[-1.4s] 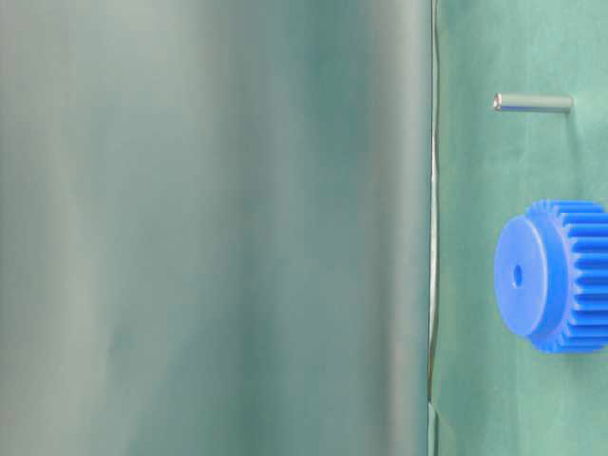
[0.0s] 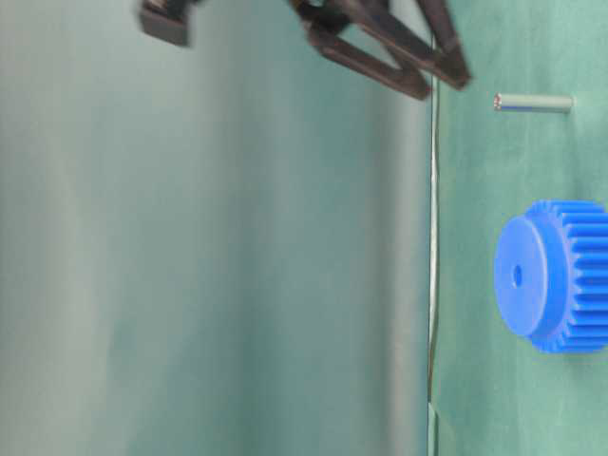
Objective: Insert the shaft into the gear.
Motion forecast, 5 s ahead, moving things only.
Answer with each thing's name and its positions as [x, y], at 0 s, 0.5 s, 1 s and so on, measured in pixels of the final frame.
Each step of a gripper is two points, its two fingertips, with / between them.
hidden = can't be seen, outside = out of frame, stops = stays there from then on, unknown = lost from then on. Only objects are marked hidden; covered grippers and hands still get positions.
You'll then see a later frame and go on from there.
silver metal shaft: [533, 103] [533, 103] [531, 104] [487, 111] [437, 142] [417, 204] [397, 266] [456, 278] [490, 279] [512, 277] [530, 276]
black robot gripper: [464, 83]/[425, 94] [521, 96]/[480, 102] [522, 101]/[500, 105] [470, 107]/[461, 109] [419, 137]/[412, 138] [399, 200]/[392, 200] [379, 262]/[372, 262] [438, 277]/[430, 277] [474, 281]/[467, 279] [498, 278]/[490, 276] [516, 275]/[505, 273]

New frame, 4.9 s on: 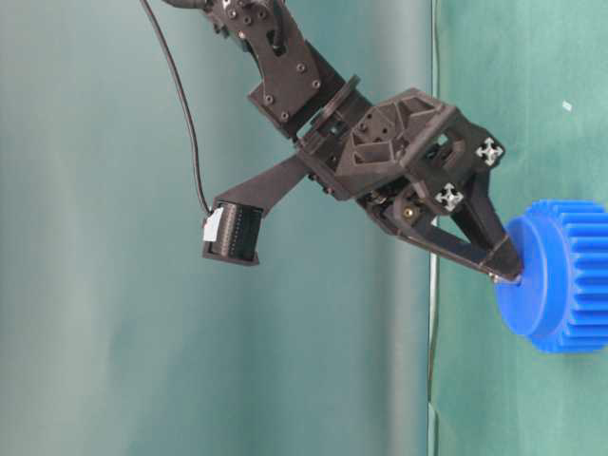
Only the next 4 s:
black robot gripper: [516, 275]/[507, 274] [518, 275]/[498, 271] [520, 275]/[489, 269] [467, 273]/[442, 267] [372, 251]/[359, 249] [271, 149]/[258, 157] [233, 41]/[224, 61] [235, 1]/[228, 25] [233, 2]/[225, 27]

